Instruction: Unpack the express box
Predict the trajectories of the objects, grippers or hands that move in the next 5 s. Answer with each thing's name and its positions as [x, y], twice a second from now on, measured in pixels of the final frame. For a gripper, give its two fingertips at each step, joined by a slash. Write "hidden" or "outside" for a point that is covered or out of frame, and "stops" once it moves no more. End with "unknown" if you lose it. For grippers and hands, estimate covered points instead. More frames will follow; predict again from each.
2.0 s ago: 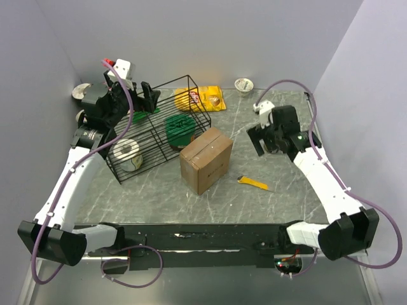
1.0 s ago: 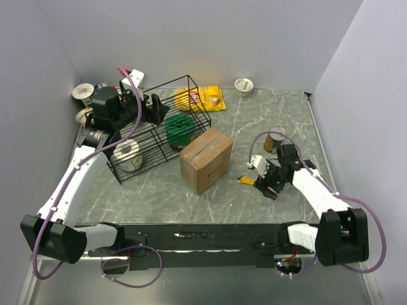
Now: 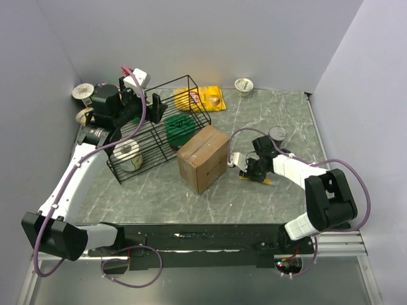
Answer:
brown cardboard box: [203, 159] [204, 159] [205, 159] [205, 159] [206, 161] [207, 163] [206, 164] [205, 166] stops
yellow utility knife: [257, 180] [253, 173] [252, 174] [252, 174] [252, 175] [252, 175] [252, 175] [253, 175] [255, 175] [256, 175] [254, 165]
robot's left gripper: [146, 94]/[167, 105] [158, 94]/[177, 105] [161, 95]/[180, 107] [156, 95]/[175, 108] [155, 96]/[174, 109] [155, 101]/[174, 114] [153, 100]/[172, 113] [153, 105]/[172, 117] stops
robot's right gripper: [252, 179]/[252, 176] [247, 159]/[247, 159] [250, 185]/[252, 172] [243, 181]/[242, 169] [244, 190]/[242, 181] [253, 180]/[254, 173] [239, 166]/[241, 164] [244, 181]/[245, 178] [255, 183]/[257, 179] [258, 188]/[263, 180] [260, 182]/[260, 181]

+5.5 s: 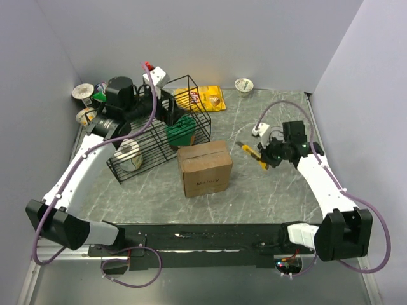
yellow utility knife: [252, 155] [231, 126] [216, 129] [207, 129] [207, 125] [206, 121] [208, 115] [217, 102] [220, 95] stops
robot's left gripper: [171, 95]/[187, 110] [207, 98]/[215, 116] [205, 112]/[210, 128] [208, 119]/[209, 127] [206, 122]/[208, 130] [208, 129]/[208, 130] [200, 121]/[201, 122] [210, 107]/[210, 109] [214, 104]/[214, 105] [217, 102]/[216, 103] [218, 103]/[218, 104]
robot's right gripper: [262, 159]/[262, 159] [240, 128]/[240, 128] [226, 127]/[226, 127] [221, 129]/[221, 129] [222, 127]/[222, 127] [222, 126]/[222, 126] [235, 102]/[240, 92] [227, 113]/[227, 103] [220, 108]/[221, 96] [214, 106]/[215, 97] [214, 101]/[214, 95]

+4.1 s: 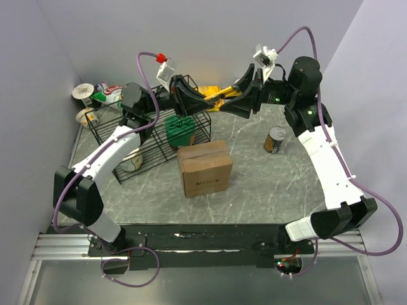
yellow utility knife: [221, 94] [221, 93] [223, 94] [226, 96] [228, 99] [223, 103] [218, 107] [218, 108] [219, 109] [220, 111] [221, 119]
robot's left gripper: [214, 103]/[214, 104] [217, 102]/[217, 103] [218, 103]/[218, 104] [218, 97]/[218, 108] [187, 104]/[192, 117] [206, 111]/[207, 122] [211, 117]/[211, 117] [212, 116]/[212, 116] [213, 116]/[213, 116] [192, 106]/[196, 119] [171, 141]/[175, 146]
robot's right gripper: [218, 107]/[219, 96] [214, 104]/[215, 95] [214, 101]/[214, 95] [215, 97]/[216, 94] [225, 100]/[226, 97] [212, 116]/[213, 112] [211, 113]/[212, 109] [209, 115]/[211, 106] [209, 111]/[210, 108] [217, 111]/[217, 108] [216, 121]/[217, 119]

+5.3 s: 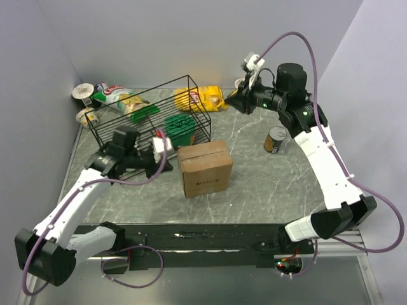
brown cardboard box: [205, 168] [205, 168] [212, 163] [212, 163] [212, 163] [211, 164] [209, 166] stops
yellow utility knife: [231, 97] [243, 141] [240, 157] [229, 141] [218, 126] [210, 122] [204, 127] [199, 132] [197, 133] [198, 132] [205, 135]
robot's left gripper: [173, 168]/[173, 168] [180, 175]/[180, 175] [186, 160]/[186, 160] [175, 126]/[182, 140] [199, 115]/[203, 123] [203, 127]/[206, 134] [202, 131]/[205, 137] [201, 132]/[205, 137] [202, 133]/[205, 137] [186, 130]/[190, 134] [182, 126]/[186, 129]
robot's right gripper: [225, 100]/[227, 98] [241, 140]/[243, 138] [238, 156]/[240, 154] [248, 107]/[251, 104] [215, 113]/[215, 110] [199, 125]/[199, 122] [196, 133]/[196, 130] [193, 139]/[193, 136] [190, 137]/[191, 134] [193, 135]/[194, 131] [232, 121]/[233, 118]

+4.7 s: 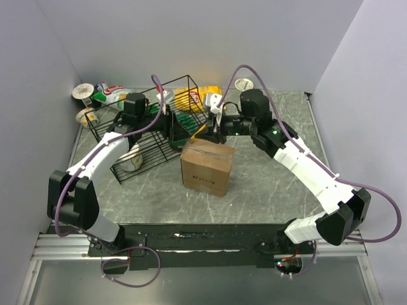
brown cardboard box: [207, 167] [207, 165] [207, 164] [206, 162] stops
yellow utility knife: [199, 132] [210, 137] [221, 142] [228, 143] [232, 127] [242, 102] [221, 110] [197, 129] [188, 133] stops
robot's left gripper: [188, 130]/[192, 135] [174, 130]/[175, 131] [179, 157]/[180, 159] [181, 160]/[181, 161] [173, 151]/[176, 161] [184, 115]/[192, 128] [195, 123]/[201, 130] [199, 130]/[204, 135] stops
robot's right gripper: [195, 134]/[196, 131] [240, 142]/[242, 139] [233, 159]/[234, 156] [232, 148]/[233, 145] [244, 132]/[246, 130] [239, 97]/[240, 94] [212, 115]/[212, 111] [188, 133]/[188, 130] [184, 137]/[184, 133] stops

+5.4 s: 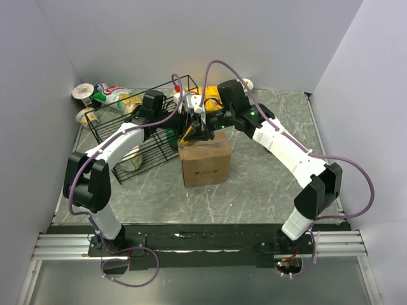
brown cardboard box: [205, 159] [205, 159] [205, 159] [206, 161] [208, 163] [208, 163] [208, 163] [209, 163] [209, 163] [213, 164] [217, 162]
yellow utility knife: [187, 135] [188, 134] [189, 134] [194, 136] [198, 137] [199, 136] [202, 136] [205, 136] [208, 136] [213, 136] [218, 136]
robot's left gripper: [199, 133]/[204, 137] [201, 133]/[203, 136] [202, 135]/[203, 137] [203, 136]/[203, 137] [203, 136]/[203, 137] [203, 136]/[203, 137] [203, 137]/[204, 138] [204, 137]/[204, 138] [204, 137]/[204, 138] [205, 138]/[205, 139] [188, 132]/[193, 144]
robot's right gripper: [183, 139]/[183, 136] [185, 136]/[185, 133] [187, 139]/[186, 136] [193, 140]/[192, 137] [196, 138]/[195, 135] [195, 138]/[195, 135] [200, 137]/[200, 134] [204, 137]/[204, 135] [206, 138]/[206, 135] [214, 138]/[213, 135] [217, 137]/[217, 135]

